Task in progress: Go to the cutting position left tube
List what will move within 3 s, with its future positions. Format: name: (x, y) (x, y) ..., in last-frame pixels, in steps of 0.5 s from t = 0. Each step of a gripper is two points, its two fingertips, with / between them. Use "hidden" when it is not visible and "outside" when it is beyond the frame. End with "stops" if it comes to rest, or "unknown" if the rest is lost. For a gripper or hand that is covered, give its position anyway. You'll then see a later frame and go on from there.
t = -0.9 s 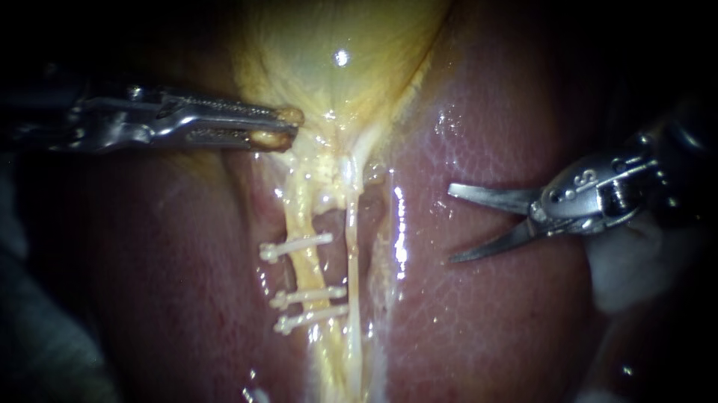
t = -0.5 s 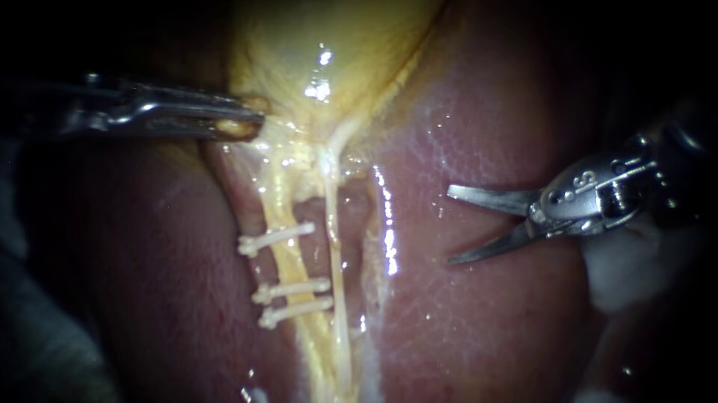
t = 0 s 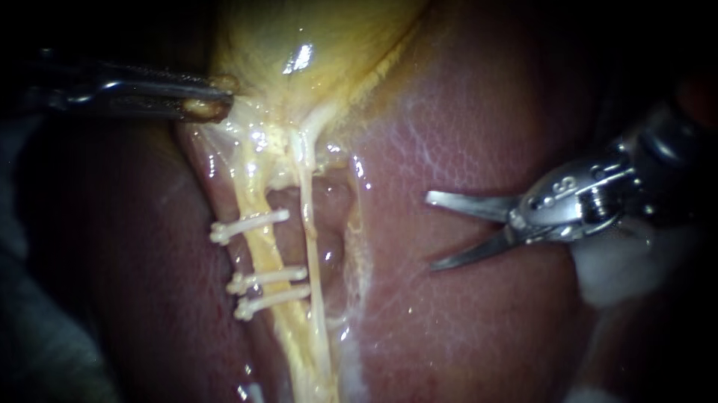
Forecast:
thick yellow duct with three clips: (267, 260) (268, 260) (269, 261) (269, 262) (266, 263) (259, 264) (251, 264)
right gripper: (426, 197)/(430, 269) (345, 215)/(349, 279) (290, 230)/(295, 286) (276, 238)/(270, 291) (243, 250)/(236, 302) (197, 258)/(210, 308) (182, 253)/(194, 302)

